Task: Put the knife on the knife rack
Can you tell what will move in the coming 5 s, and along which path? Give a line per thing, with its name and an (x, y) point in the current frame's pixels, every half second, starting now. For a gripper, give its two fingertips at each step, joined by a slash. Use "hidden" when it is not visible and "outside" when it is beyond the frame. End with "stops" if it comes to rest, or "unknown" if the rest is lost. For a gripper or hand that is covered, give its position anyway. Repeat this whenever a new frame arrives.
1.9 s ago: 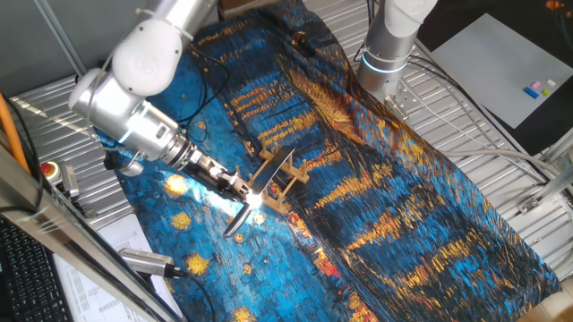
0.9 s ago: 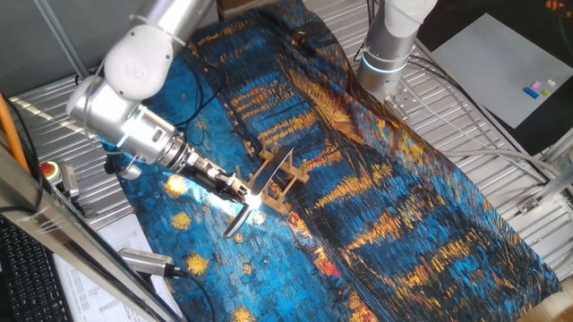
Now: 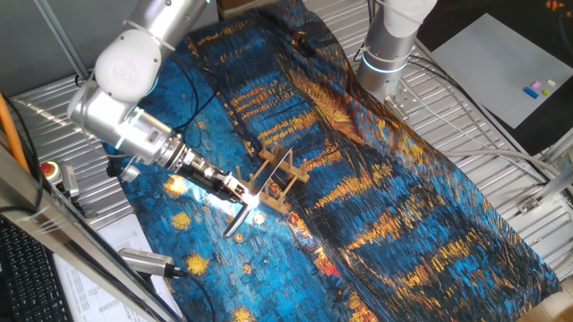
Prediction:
gripper: (256, 204)/(253, 205) (257, 202)/(254, 203) (257, 202)/(254, 203) (257, 202)/(254, 204) (258, 202)/(255, 203) (257, 202)/(255, 204) (259, 201)/(256, 203) (261, 195)/(253, 199) (259, 187)/(246, 194) stops

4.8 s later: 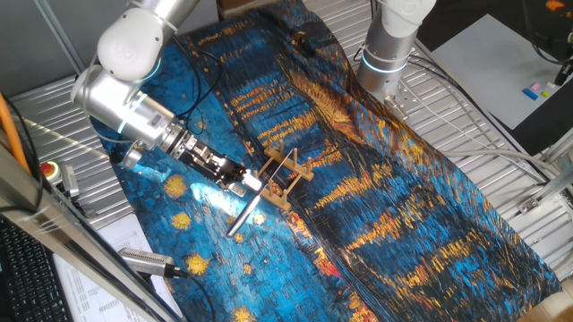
gripper: (260, 187)/(246, 194) (260, 187)/(246, 194) (260, 187)/(246, 194) (264, 187)/(248, 191) (264, 187)/(256, 185) (258, 181)/(258, 181) (253, 176)/(253, 176) (251, 175)/(251, 175) (250, 173)/(250, 173) (232, 148)/(232, 148) (228, 145)/(228, 145)

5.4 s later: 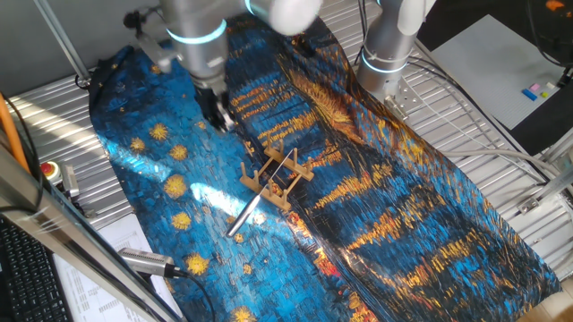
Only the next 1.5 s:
gripper: (221, 134)/(221, 134) (205, 115)/(205, 115) (206, 106)/(206, 106) (206, 104)/(206, 104)

